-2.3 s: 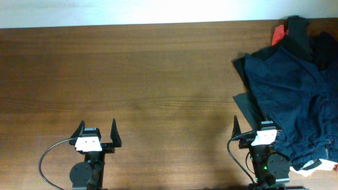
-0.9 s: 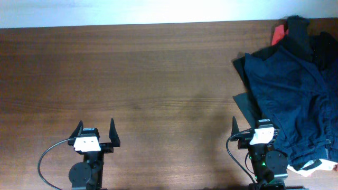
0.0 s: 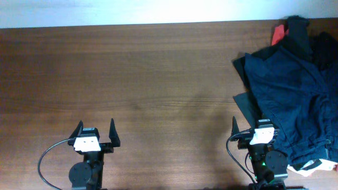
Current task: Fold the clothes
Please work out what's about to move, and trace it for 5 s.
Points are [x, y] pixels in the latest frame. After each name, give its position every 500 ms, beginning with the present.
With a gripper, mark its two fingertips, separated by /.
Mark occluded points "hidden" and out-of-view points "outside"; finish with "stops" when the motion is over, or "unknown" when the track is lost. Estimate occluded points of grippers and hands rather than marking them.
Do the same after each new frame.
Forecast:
navy blue shorts: [299, 106] [299, 106] [299, 106] [279, 102] [246, 96] [212, 90] [179, 90] [147, 91] [120, 92] [136, 96] [152, 98]
robot's left gripper: [83, 121]/[111, 119] [86, 119]/[115, 119] [87, 111]/[115, 110] [87, 111]/[115, 110] [87, 110]/[115, 109] [98, 108]/[124, 111] [159, 136]/[176, 130] [68, 81]/[79, 69] [107, 149]/[127, 133] [118, 149]/[140, 136] [122, 134]/[131, 127]
robot's right gripper: [234, 117]/[262, 114] [237, 112]/[265, 110] [244, 80]/[269, 78] [249, 80]/[256, 80] [255, 66]/[256, 66] [191, 85]/[215, 81] [240, 102]/[266, 108] [238, 102]/[264, 108] [198, 112]/[212, 115] [241, 108]/[241, 108] [241, 110]/[241, 110]

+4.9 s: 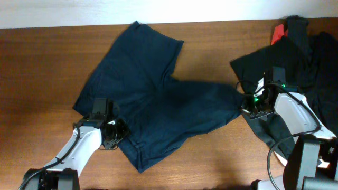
navy blue shorts: [151, 99] [154, 93] [143, 89] [143, 90] [165, 99] [186, 108] [168, 108] [151, 110] [164, 108] [156, 109] [156, 109]
robot's left gripper: [120, 139]/[129, 132] [122, 118]/[122, 118] [103, 146]/[120, 127] [115, 151]/[121, 138] [115, 134]/[115, 134] [118, 137]/[118, 137] [112, 121]/[112, 121] [81, 120]/[98, 100] [101, 145]/[119, 129] [108, 99]/[108, 99] [120, 94]/[120, 94]
robot's right gripper: [241, 110]/[241, 110] [240, 116]/[240, 116] [212, 108]/[212, 108] [217, 109]/[218, 109] [226, 104]/[226, 104] [269, 96]/[269, 96] [203, 69]/[203, 68] [191, 76]/[205, 73] [215, 104]/[224, 104] [187, 92]/[187, 92] [181, 106]/[181, 106]

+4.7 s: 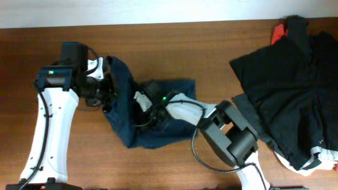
navy blue shorts: [148, 110] [162, 109] [169, 112] [171, 113] [182, 120] [193, 126] [127, 96] [63, 84] [55, 89] stops
robot's left gripper: [119, 94]/[119, 94] [137, 92]/[137, 92] [175, 103]/[175, 103] [171, 97]/[182, 97] [135, 108]/[150, 106] [146, 109]/[168, 106] [78, 92]/[78, 92] [64, 55]/[87, 45] [97, 101]/[120, 95] [114, 111]/[139, 111] [72, 127]/[102, 116]
robot's right gripper: [138, 126]/[138, 126] [201, 110]/[201, 110] [201, 110]/[201, 110] [231, 85]/[237, 86] [187, 133]/[193, 133] [215, 86]/[243, 86] [218, 89]/[246, 89] [218, 89]/[246, 89] [218, 90]/[246, 90] [234, 103]/[261, 109] [242, 113]/[271, 116]

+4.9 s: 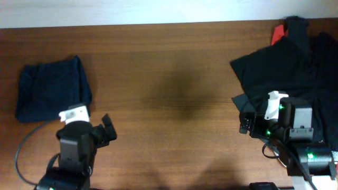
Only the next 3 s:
robot's left gripper: [80, 121]/[110, 114] [70, 128]/[100, 116] [70, 128]/[99, 116] [70, 128]/[100, 116] [80, 117]/[107, 112] [84, 122]/[111, 119] [84, 122]/[111, 119]
robot's right gripper: [239, 114]/[267, 116] [242, 114]/[271, 117] [238, 111]/[268, 108] [235, 117]/[263, 113] stops

